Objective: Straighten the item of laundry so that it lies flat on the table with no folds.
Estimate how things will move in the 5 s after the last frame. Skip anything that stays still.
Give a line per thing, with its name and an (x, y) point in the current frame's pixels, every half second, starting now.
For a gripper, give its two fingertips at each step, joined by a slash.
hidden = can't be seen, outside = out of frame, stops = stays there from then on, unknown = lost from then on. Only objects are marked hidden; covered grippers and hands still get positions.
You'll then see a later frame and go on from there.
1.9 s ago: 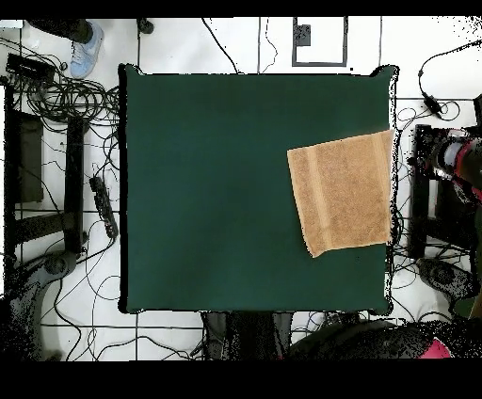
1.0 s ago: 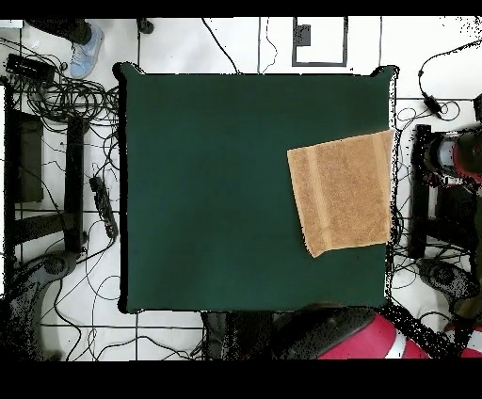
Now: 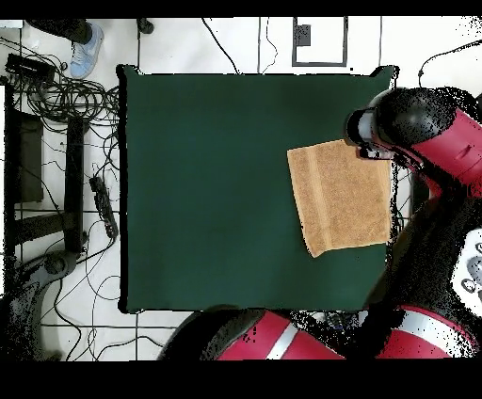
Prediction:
gripper: (370, 132)/(368, 150) (349, 126)/(347, 145) (328, 115)/(325, 133) (322, 104)/(317, 123) (322, 106)/(317, 123) (315, 118)/(311, 135) (313, 130)/(309, 145) (310, 137)/(306, 152) (306, 144)/(302, 158) (299, 148)/(295, 162) (297, 155)/(294, 169)

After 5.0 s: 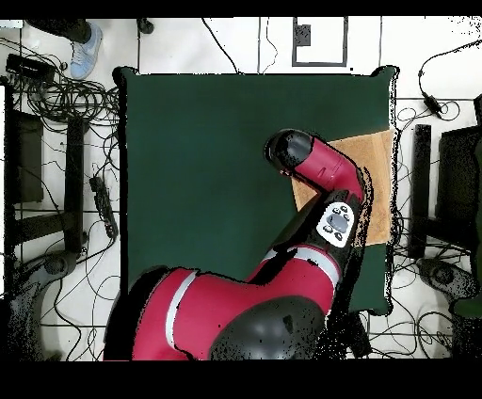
tan towel: (349, 193) (349, 193) (349, 193) (349, 193) (349, 193) (348, 192) (334, 183) (315, 174) (307, 171) stops
gripper: (297, 155)/(294, 169) (298, 155)/(295, 169) (300, 157)/(298, 165) (299, 160)/(299, 160) (299, 160)/(299, 160) (293, 154)/(293, 154) (276, 145)/(276, 145) (256, 138)/(256, 138) (251, 133)/(251, 133) stops

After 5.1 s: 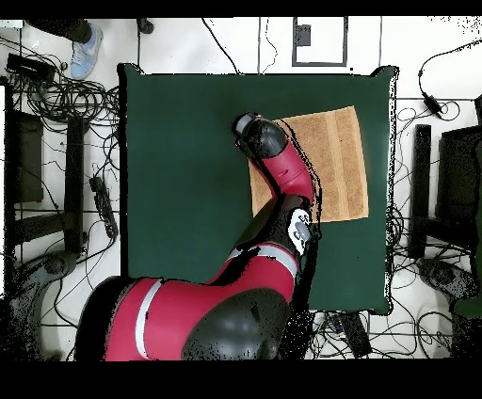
gripper: (251, 133)/(251, 133) (251, 134)/(251, 134) (251, 138)/(251, 138) (260, 141)/(260, 141) (271, 140)/(271, 140) (275, 135)/(275, 135) (279, 127)/(275, 143) (279, 128)/(275, 144) (301, 130)/(297, 146) (374, 141)/(372, 161) (455, 138)/(464, 159)

